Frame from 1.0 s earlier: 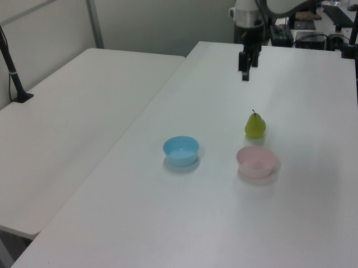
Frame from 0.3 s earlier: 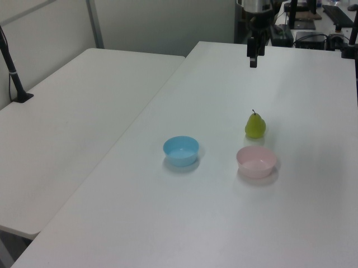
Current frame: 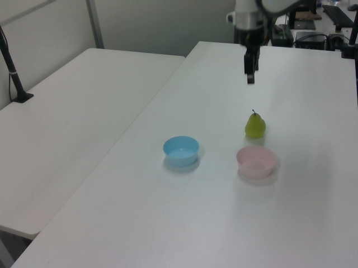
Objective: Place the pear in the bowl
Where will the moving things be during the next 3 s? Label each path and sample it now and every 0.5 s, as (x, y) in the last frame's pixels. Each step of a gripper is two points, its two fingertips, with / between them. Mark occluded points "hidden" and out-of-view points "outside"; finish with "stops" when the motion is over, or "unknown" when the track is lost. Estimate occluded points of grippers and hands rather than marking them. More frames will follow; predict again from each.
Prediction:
green pear: (255, 126) (255, 126) (256, 126) (255, 122) (255, 111) (255, 139) (249, 157)
gripper: (256, 70)/(252, 82) (255, 103)/(256, 117) (257, 115)/(259, 130) (254, 120)/(255, 132) (254, 105)/(256, 116) (253, 134)/(256, 149) (249, 143)/(252, 162)

